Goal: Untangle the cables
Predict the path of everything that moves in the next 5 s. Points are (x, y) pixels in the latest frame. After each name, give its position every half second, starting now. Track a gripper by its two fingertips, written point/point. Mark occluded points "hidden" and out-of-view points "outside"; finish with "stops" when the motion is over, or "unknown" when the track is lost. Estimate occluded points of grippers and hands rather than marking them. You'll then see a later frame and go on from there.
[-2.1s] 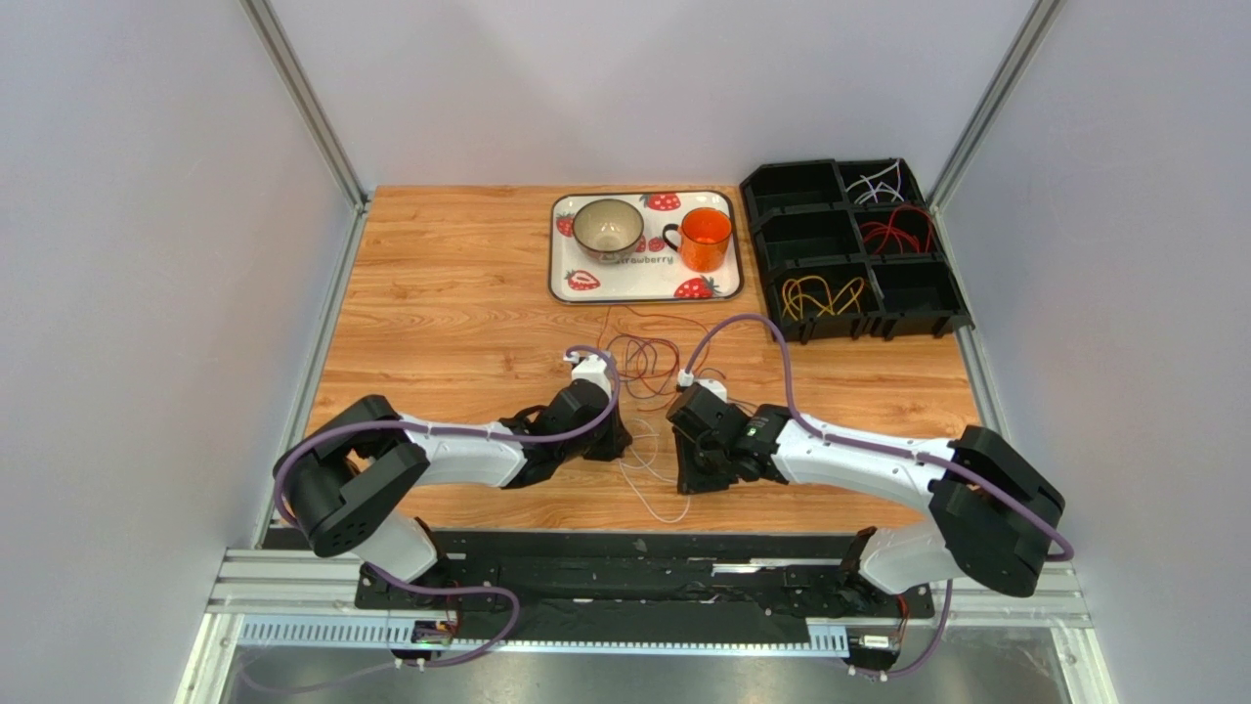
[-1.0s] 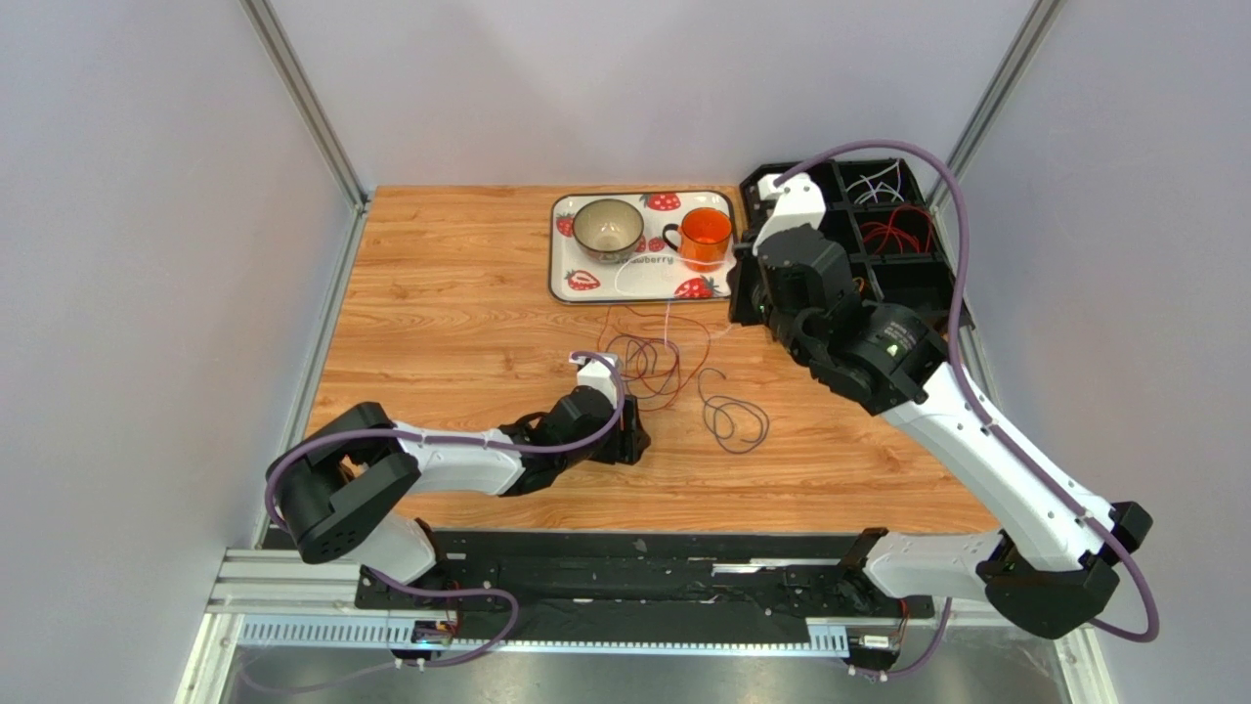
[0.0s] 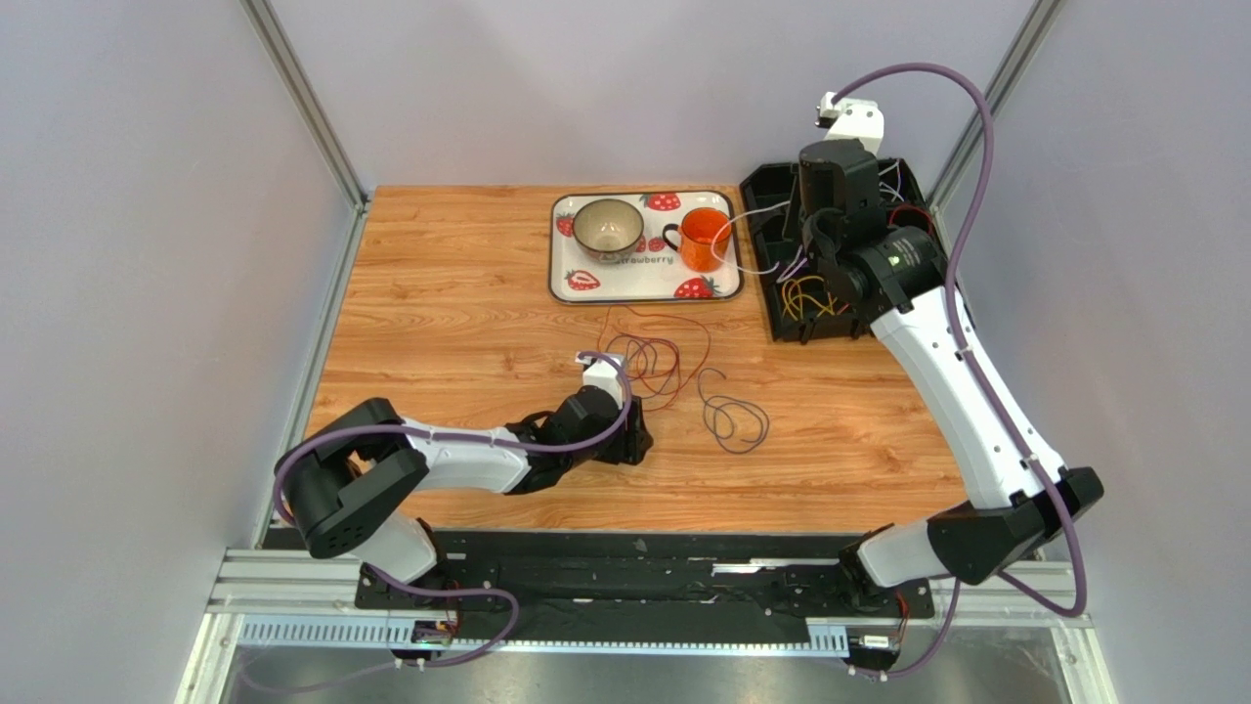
white cable: (758, 237) (792, 174) (817, 133) hidden hidden hidden hidden hidden hidden hidden (874, 180)
robot's right gripper: (811, 206)/(811, 206) (850, 151)/(850, 151) (891, 110)/(891, 110) (915, 112)/(915, 112) (917, 123)/(917, 123) (924, 139)/(924, 139) (936, 144)/(936, 144) (903, 150)/(903, 150) (878, 143)/(921, 167) (917, 156)/(954, 188) (832, 161)/(882, 187)

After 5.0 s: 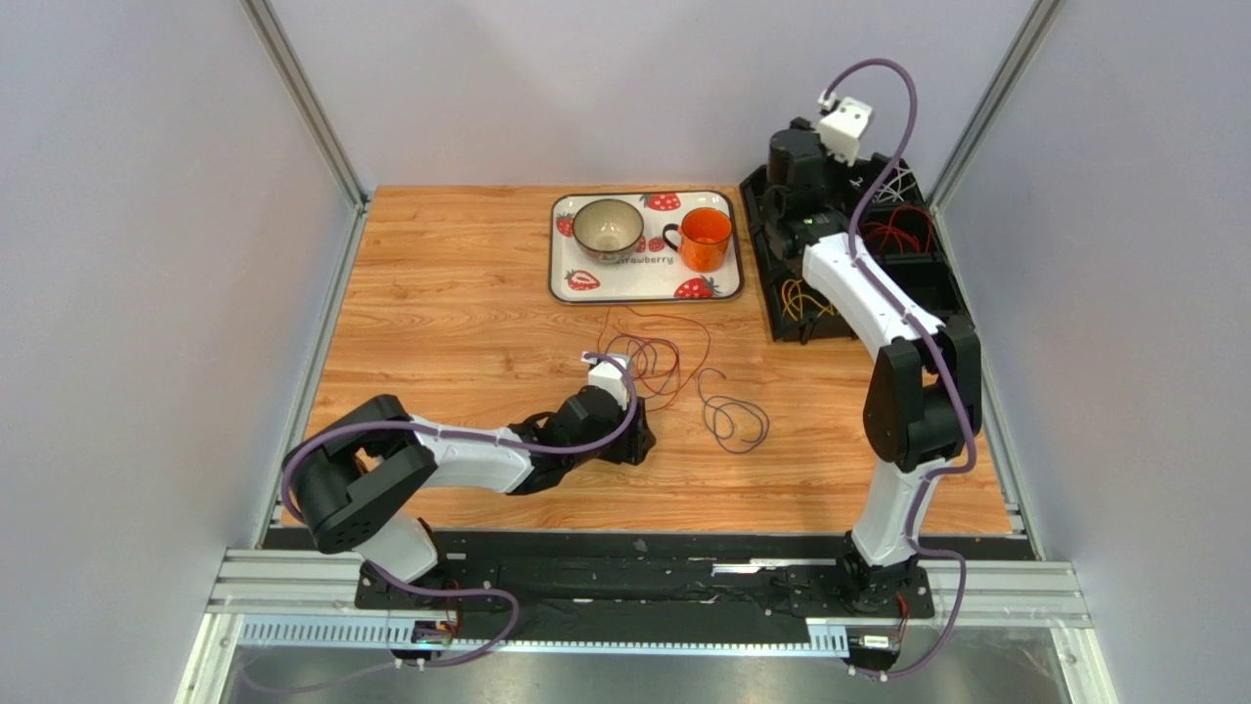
blue cable: (641, 364) (641, 364) (641, 364) (641, 364) (641, 364) (641, 364) (641, 364) (641, 364) (641, 364) (641, 364) (644, 295)
robot's left gripper: (631, 433)/(655, 439) (630, 431)/(653, 438) (619, 413)/(645, 418) (606, 370)/(625, 372) (609, 379)/(624, 380) (619, 378)/(632, 379) (627, 381)/(628, 381) (628, 381)/(636, 382) (620, 378)/(633, 380) (625, 379)/(625, 379) (620, 306)/(620, 306)
robot's right gripper: (831, 161)/(882, 187) (765, 238)/(808, 258) (715, 376)/(760, 387) (712, 410)/(756, 418) (705, 429)/(749, 433) (695, 433)/(737, 435) stops

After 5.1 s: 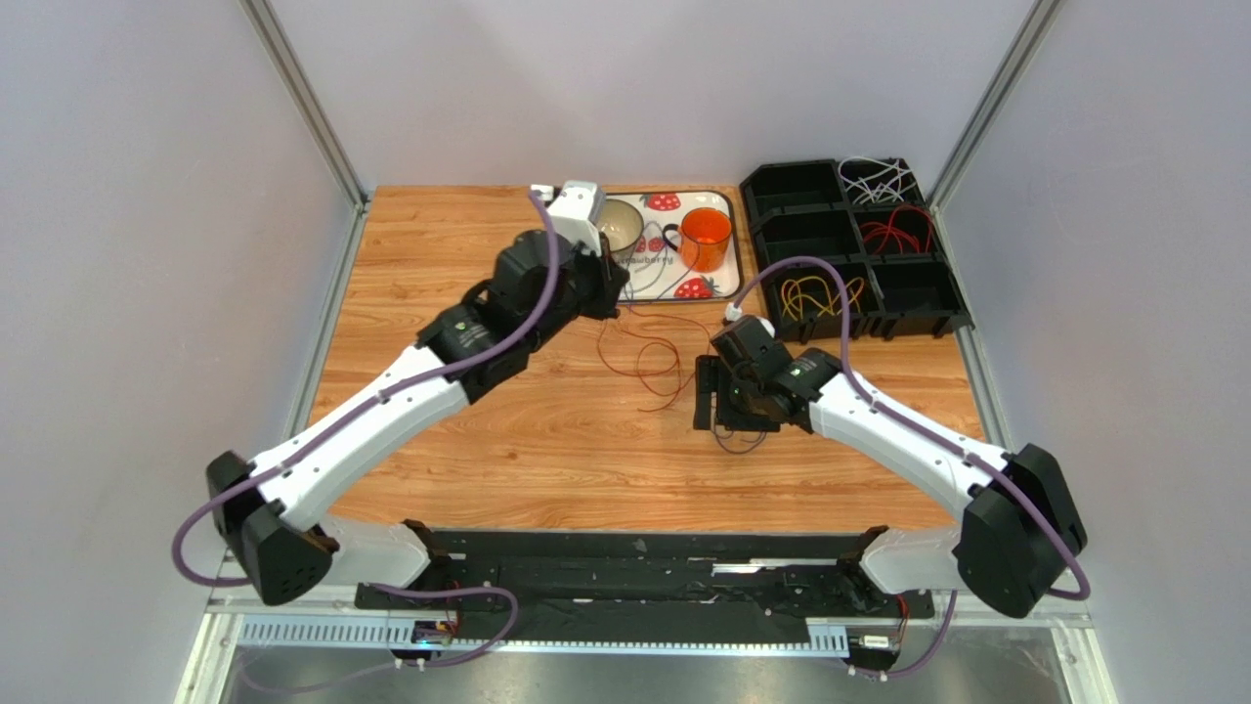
blue cable: (645, 270) (631, 407) (647, 455) (653, 460) (653, 460) (655, 461) (666, 466) (673, 450) (703, 407) (741, 338) (782, 232)
robot's left gripper: (628, 276)/(628, 276) (616, 421)/(616, 421) (626, 472)/(626, 472) (594, 436)/(632, 445) (559, 444)/(594, 449) (561, 446)/(594, 450) (564, 447)/(595, 451) (564, 449)/(594, 452) (565, 447)/(594, 451) stops
robot's right gripper: (696, 425)/(738, 427) (715, 417)/(762, 418) (700, 438)/(745, 437) (666, 462)/(710, 457) (645, 453)/(694, 449) (661, 464)/(707, 459) (680, 468)/(691, 467) (690, 459)/(690, 459) (717, 374)/(717, 374) (775, 319)/(775, 319) (807, 235)/(807, 235)

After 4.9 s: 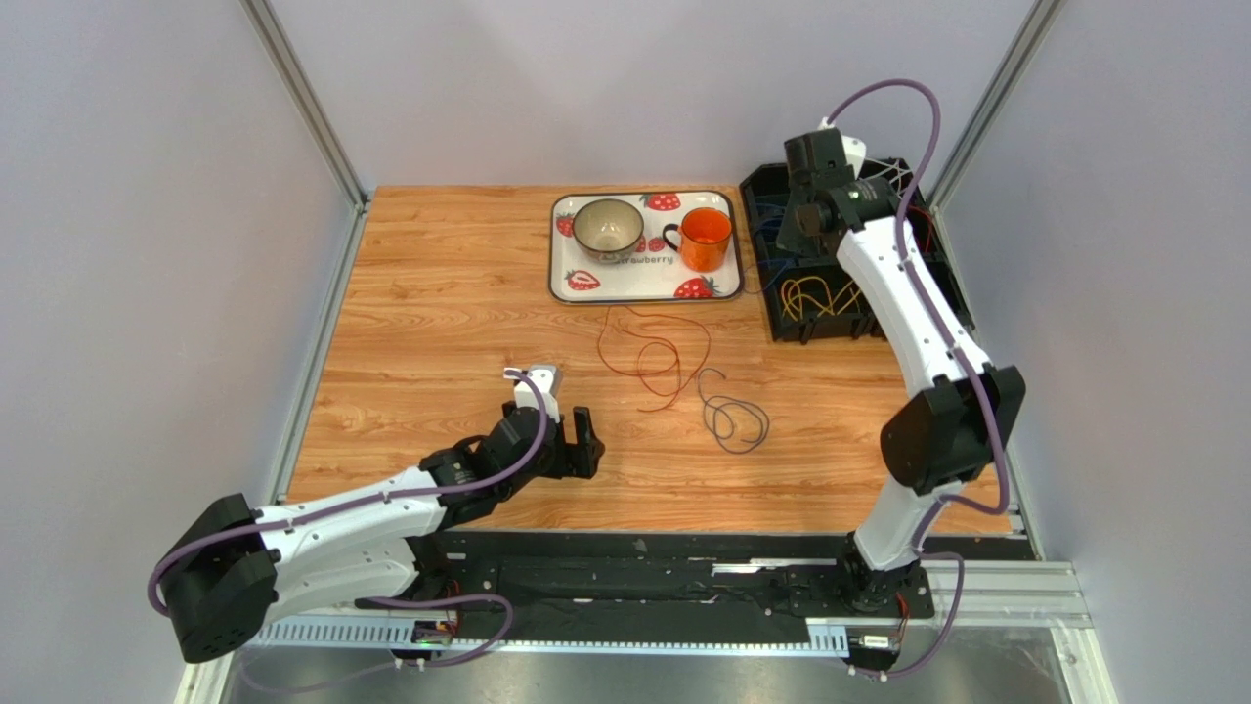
robot's left gripper: (557, 441)/(601, 446) (556, 441)/(600, 445) (555, 440)/(599, 444) (555, 440)/(599, 444) (555, 440)/(599, 444) (556, 440)/(599, 444) (568, 443)/(610, 450) (662, 426)/(699, 439) (685, 426)/(714, 436) (689, 422)/(712, 429) (693, 415)/(706, 419)
robot's right gripper: (801, 247)/(801, 247) (814, 222)/(814, 222) (816, 233)/(816, 233) (819, 212)/(841, 229) (815, 220)/(834, 235) (749, 279)/(768, 288) (747, 383)/(767, 388) (768, 410)/(789, 415) (771, 417)/(790, 422) stops

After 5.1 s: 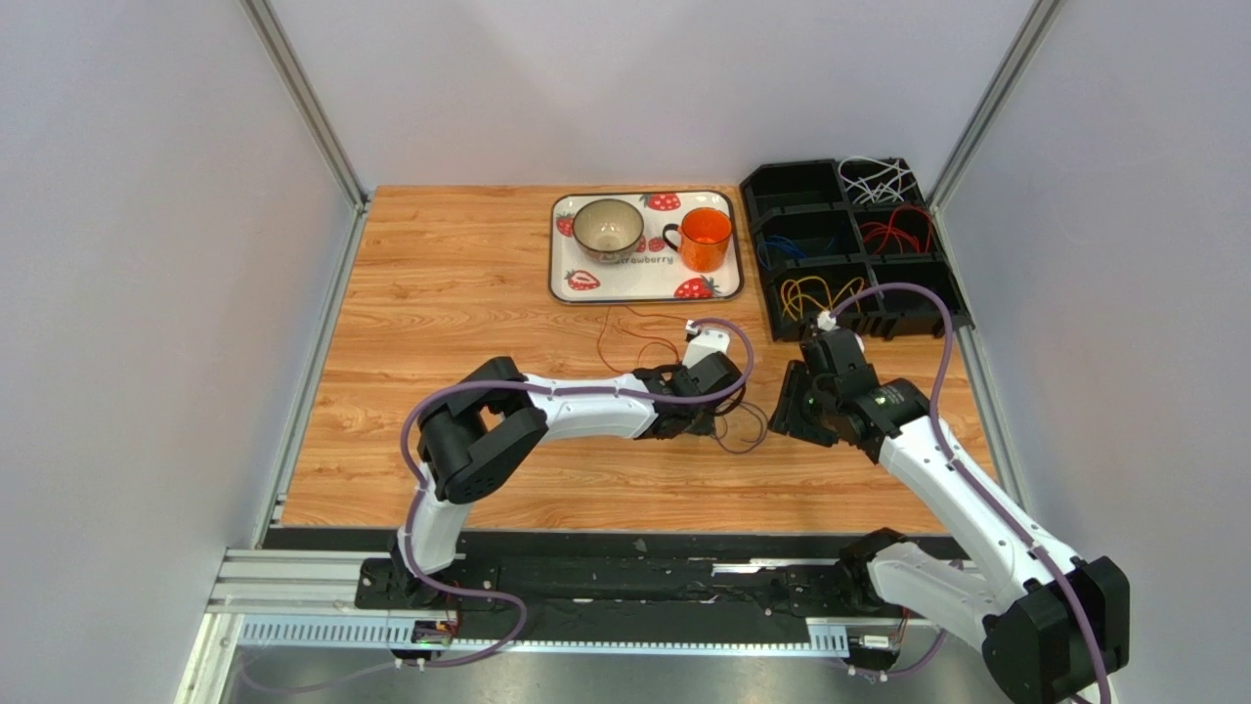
blue cable: (733, 417) (720, 426) (702, 388) (690, 467) (690, 471) (690, 471) (690, 471) (690, 471) (694, 471) (690, 473) (681, 468)
robot's left gripper: (694, 415)/(704, 418) (688, 419)/(688, 419) (672, 388)/(672, 388) (669, 452)/(669, 452) (647, 429)/(674, 439) (593, 441)/(616, 448) (600, 431)/(621, 437) stops
robot's right gripper: (771, 426)/(789, 431) (767, 427)/(786, 432) (738, 435)/(758, 440) (734, 432)/(755, 437) (722, 468)/(744, 472) (711, 485)/(729, 486) (699, 467)/(716, 468) (704, 466)/(719, 466) (712, 469)/(732, 467) (707, 468)/(718, 467) (707, 469)/(707, 469)

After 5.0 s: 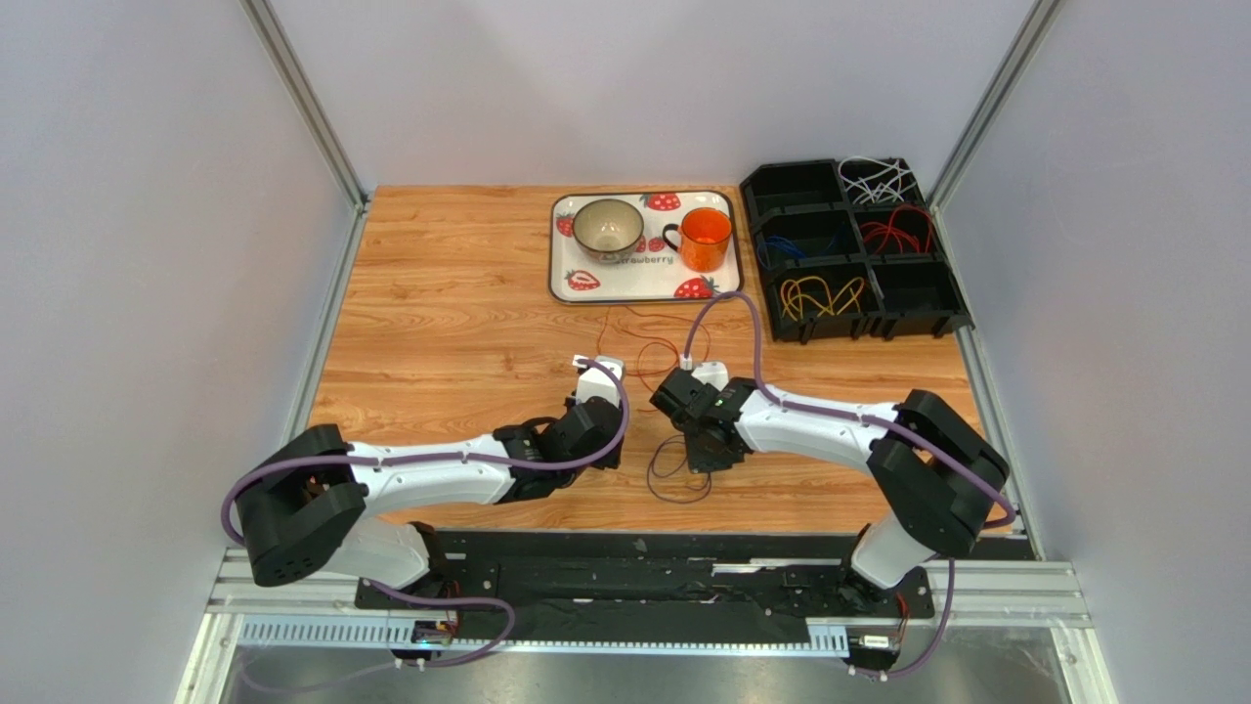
blue cable: (680, 467) (682, 440) (704, 346) (758, 241) (791, 229) (801, 218) (798, 246) hidden (798, 246) stops
robot's left gripper: (605, 432)/(622, 436) (592, 428)/(637, 441) (557, 422)/(605, 428) (562, 420)/(610, 426) (564, 423)/(612, 430) (571, 422)/(619, 430) (574, 423)/(620, 432) (574, 423)/(620, 431) (552, 421)/(597, 423) (539, 423)/(583, 421) (539, 425)/(583, 423)
robot's right gripper: (707, 469)/(707, 469) (704, 435)/(704, 435) (731, 336)/(731, 336) (777, 237)/(777, 237) (817, 227)/(817, 227) (820, 206)/(838, 216) (802, 231)/(828, 245) (721, 326)/(746, 333) (698, 333)/(722, 335) (668, 352)/(687, 350) (662, 354)/(679, 351)

